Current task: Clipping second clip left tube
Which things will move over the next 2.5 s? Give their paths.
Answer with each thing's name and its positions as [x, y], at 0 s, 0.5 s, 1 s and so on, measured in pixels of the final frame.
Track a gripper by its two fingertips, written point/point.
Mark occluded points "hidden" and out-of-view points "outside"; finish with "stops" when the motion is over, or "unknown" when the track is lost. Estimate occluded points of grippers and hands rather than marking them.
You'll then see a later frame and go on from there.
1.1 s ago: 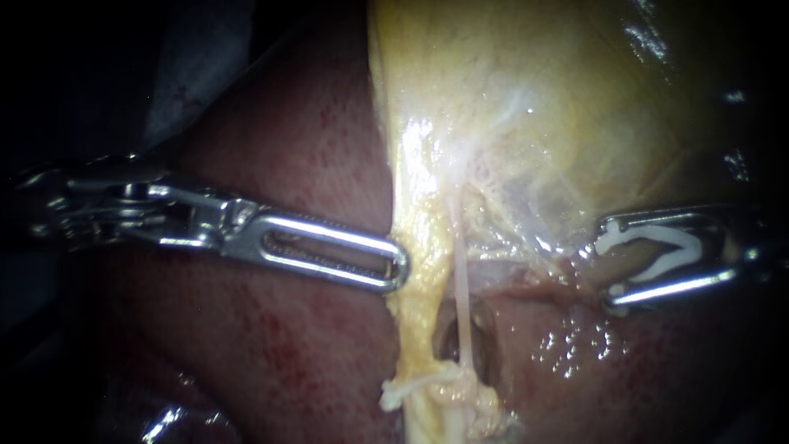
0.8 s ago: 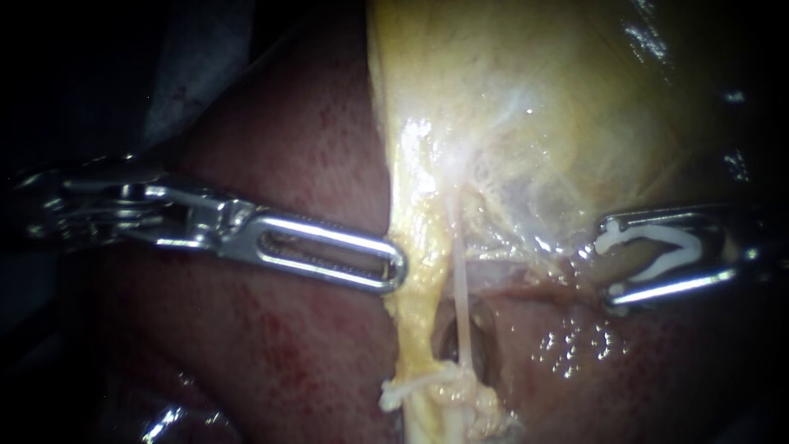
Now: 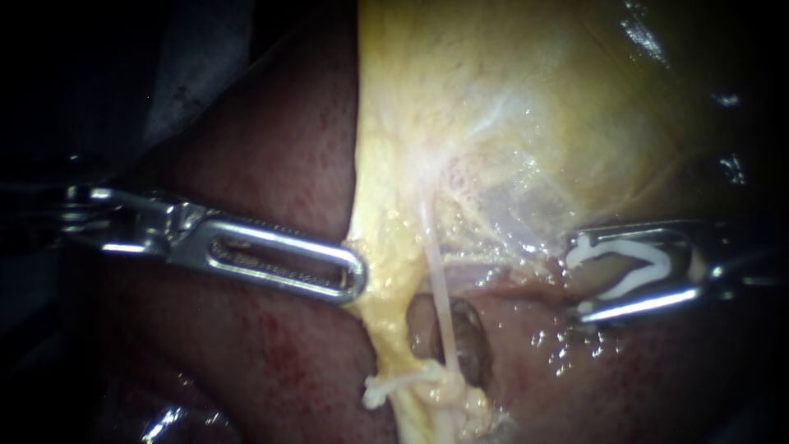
white surgical clip: [620, 270] [510, 324] [455, 354] [423, 361] [398, 369] [392, 370]
right gripper: [571, 237]/[578, 317] [470, 290]/[465, 372] [417, 323]/[408, 405] [385, 336]/[378, 406] [361, 346]/[355, 411] [355, 348]/[346, 409]

